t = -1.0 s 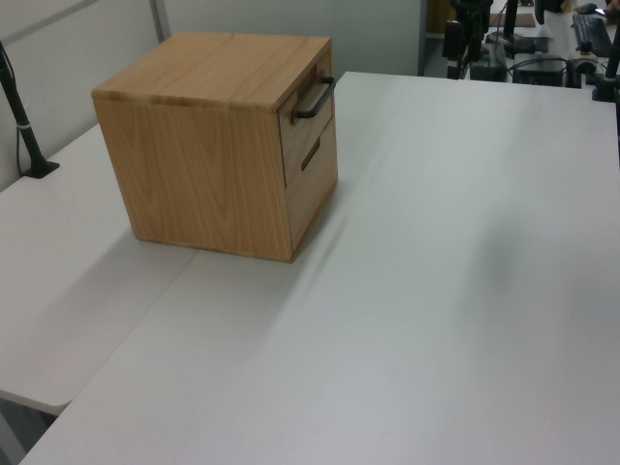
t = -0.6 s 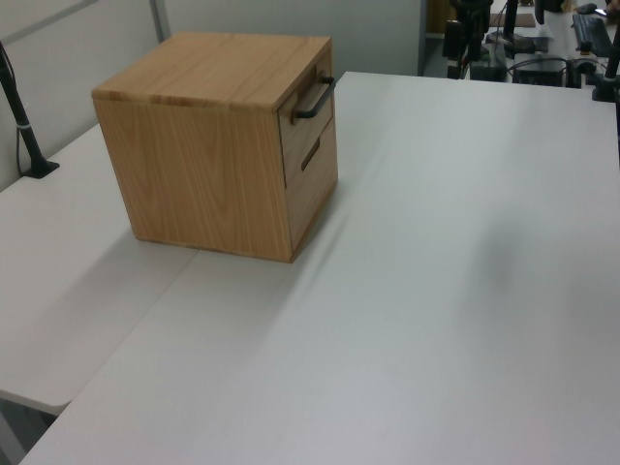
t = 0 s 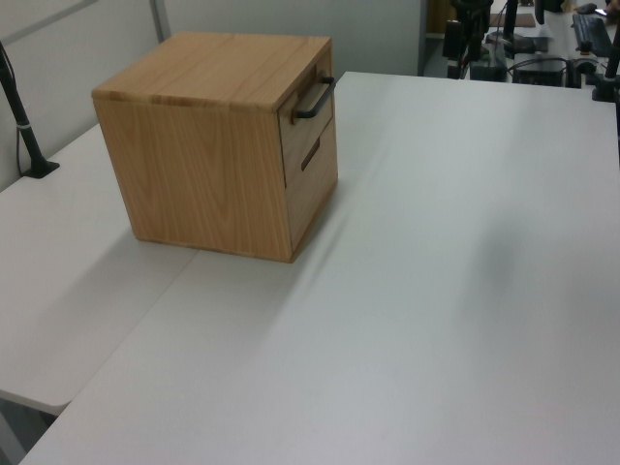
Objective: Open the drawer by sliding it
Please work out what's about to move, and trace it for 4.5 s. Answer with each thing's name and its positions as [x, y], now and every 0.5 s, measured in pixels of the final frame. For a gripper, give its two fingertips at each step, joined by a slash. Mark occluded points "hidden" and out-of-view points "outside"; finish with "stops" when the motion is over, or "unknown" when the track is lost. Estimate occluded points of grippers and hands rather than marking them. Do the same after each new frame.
wooden drawer with black handle: [250, 114] [250, 114] [250, 114] [250, 114] [250, 114] [250, 114] [273, 116] [312, 119] [334, 121] [334, 122]
gripper: [472, 62]/[453, 79] [454, 65]/[422, 73] [392, 97]/[350, 81] [355, 103]/[320, 78] [338, 110]/[314, 92] [323, 105]/[317, 101] [342, 105]/[337, 101] [392, 108]/[386, 104] [419, 109]/[409, 104] [462, 105]/[420, 92]

